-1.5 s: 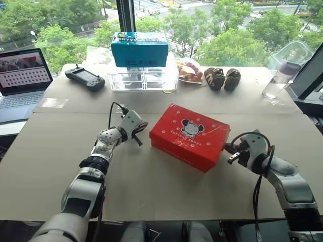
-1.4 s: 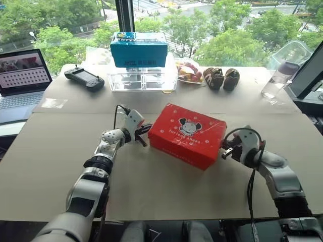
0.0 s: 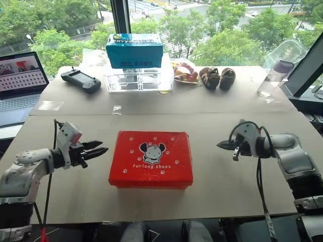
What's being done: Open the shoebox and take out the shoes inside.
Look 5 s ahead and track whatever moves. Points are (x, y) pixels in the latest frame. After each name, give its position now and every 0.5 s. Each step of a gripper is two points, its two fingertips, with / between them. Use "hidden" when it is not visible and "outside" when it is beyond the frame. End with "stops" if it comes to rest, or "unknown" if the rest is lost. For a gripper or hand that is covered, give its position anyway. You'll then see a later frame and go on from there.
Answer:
red shoebox: (151, 159) (151, 159) (149, 158) (145, 150) (143, 144) (145, 147) (143, 146) (142, 146) (141, 146) (136, 146) (134, 149)
white sneaker: hidden hidden hidden hidden (138, 142) (138, 142) (137, 141) (136, 141) (135, 141) (131, 142) (127, 135)
white sneaker: hidden hidden hidden hidden (143, 161) (143, 161) (142, 161) (141, 161) (139, 160) (134, 161) (131, 164)
left gripper: (103, 142)/(108, 149) (85, 113)/(93, 131) (82, 127)/(84, 150) (68, 137)/(71, 162) (68, 136)/(74, 161) (82, 129)/(91, 154) (95, 127)/(104, 152) stops
right gripper: (217, 146)/(217, 144) (214, 179)/(214, 177) (191, 190)/(191, 188) (175, 154)/(175, 152) (167, 110)/(167, 109) (166, 119)/(167, 111) (159, 139)/(161, 120) (156, 139)/(160, 121) (153, 143)/(157, 125) (145, 143)/(151, 130) (144, 128)/(148, 120)

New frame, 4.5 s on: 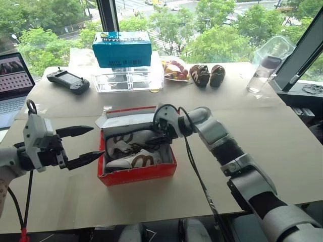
red shoebox: (136, 146) (134, 149) (120, 109) (117, 105) (120, 104) (118, 105) (115, 105) (113, 106) (111, 106) (111, 106) (122, 118)
white sneaker: (131, 142) (127, 135) (151, 99) (173, 92) (202, 108) (208, 117) (206, 117) (204, 116) (203, 116) (203, 116) hidden
white sneaker: (134, 161) (131, 164) (126, 118) (119, 112) (121, 112) (119, 112) (117, 113) (115, 113) (114, 113) (115, 111) (129, 91)
left gripper: (94, 128)/(105, 151) (95, 128)/(105, 152) (103, 124)/(112, 148) (104, 126)/(113, 149) (102, 128)/(112, 151) (101, 126)/(110, 149) (97, 126)/(108, 148) (88, 128)/(102, 150) (85, 128)/(101, 149) (85, 128)/(101, 148) (89, 127)/(104, 148)
right gripper: (145, 143)/(151, 130) (144, 128)/(148, 120) (171, 102)/(173, 98) (190, 98)/(192, 96) (218, 119)/(213, 110) (188, 115)/(188, 101) (134, 97)/(147, 83) (122, 108)/(135, 101) (121, 106)/(126, 104) (122, 94)/(124, 92) (111, 51)/(113, 48)

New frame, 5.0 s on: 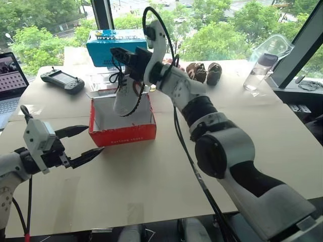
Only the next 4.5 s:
white sneaker: (129, 91) (186, 51) (228, 68) (252, 92) (247, 90) (241, 87) (234, 90) (226, 98) (232, 107) (230, 107)
left gripper: (89, 127)/(104, 148) (97, 127)/(111, 148) (102, 126)/(115, 146) (106, 126)/(118, 146) (106, 126)/(118, 146) (106, 126)/(118, 146) (106, 126)/(118, 146) (106, 125)/(118, 145) (105, 123)/(118, 143) (97, 116)/(114, 133)
right gripper: (111, 51)/(113, 48) (186, 3)/(189, 0) (217, 39)/(221, 34) (240, 81)/(244, 74) (242, 77)/(247, 69) (245, 72)/(250, 62) (240, 80)/(245, 72) (238, 88)/(242, 77) (237, 92)/(240, 85) (244, 84)/(247, 81)

